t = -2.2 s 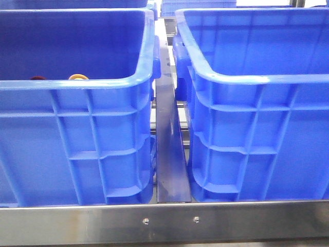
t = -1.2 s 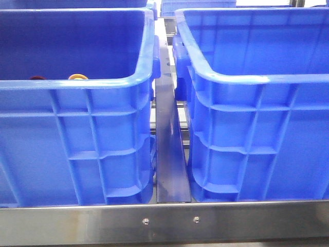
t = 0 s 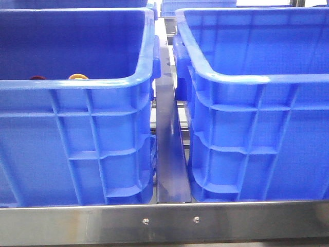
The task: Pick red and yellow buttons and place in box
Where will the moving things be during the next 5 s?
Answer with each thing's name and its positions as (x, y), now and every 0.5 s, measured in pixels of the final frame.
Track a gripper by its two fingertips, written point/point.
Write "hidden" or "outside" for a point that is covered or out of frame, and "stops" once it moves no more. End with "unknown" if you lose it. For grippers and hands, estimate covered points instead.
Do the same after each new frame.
red mushroom push button: (36, 85) (36, 85) hidden (39, 85) (27, 27) (78, 22) (129, 16) (171, 12) (175, 18) (181, 24) (181, 24)
left gripper: outside (1, 57)/(9, 51) (5, 95)/(42, 90) (22, 97)/(35, 94) (14, 52)/(28, 51) (66, 47)/(78, 43) (117, 42)/(128, 34) (159, 40)/(169, 29) (161, 49)/(173, 37) (163, 57)/(176, 43) (163, 57)/(176, 43)

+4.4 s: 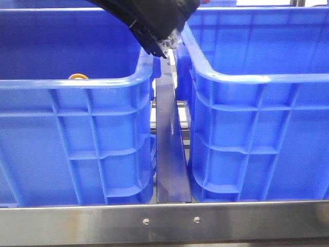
red mushroom push button: (181, 24) (181, 24) (183, 19) (185, 12) (188, 5) (237, 14) (273, 43) (274, 69) (271, 72) stops
left gripper: (163, 57)/(176, 43) (163, 57)/(176, 43) (158, 51)/(176, 42) (148, 41)/(177, 39) (138, 31)/(177, 36) (129, 16)/(175, 21) (126, 6)/(173, 8) (126, 4)/(173, 6) (126, 4)/(173, 5) (126, 3)/(173, 5) outside
right gripper: outside outside outside outside outside (272, 0)/(292, 4) (270, 26)/(290, 30) (263, 61)/(283, 64) (257, 59)/(283, 61) (253, 52)/(287, 55) (263, 9)/(294, 25)

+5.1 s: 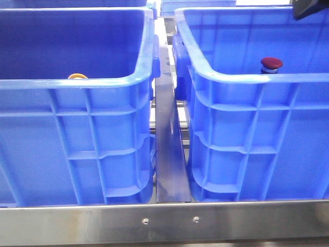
yellow mushroom push button: (77, 84) (77, 84) (77, 84) (80, 85) (90, 61) (109, 14) (147, 7) (155, 7) (156, 7) (157, 6) (229, 3)
left gripper: outside (16, 57)/(65, 52) (44, 91)/(91, 86) (63, 96)/(78, 94) (72, 74)/(88, 71) (98, 36)/(112, 28) (137, 33)/(151, 21) (146, 34)/(160, 22) (147, 34)/(160, 22) (149, 34)/(164, 19) (131, 17)/(170, 8)
right gripper: (265, 0)/(296, 19) (272, 0)/(301, 8) (272, 0)/(301, 8) (272, 0)/(301, 8) (272, 0)/(301, 8) (272, 0)/(300, 8) outside outside (167, 0)/(177, 2) outside outside

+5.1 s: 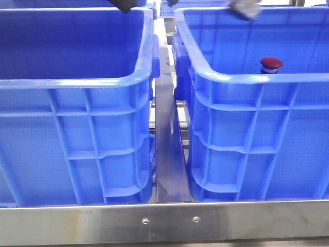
yellow mushroom push button: (247, 2) (288, 30) (321, 57) (314, 68) hidden hidden hidden hidden hidden hidden hidden
right gripper: outside outside (311, 40)/(328, 43) (296, 61)/(327, 64) (302, 48)/(328, 52) (317, 26)/(328, 31) outside outside outside outside outside

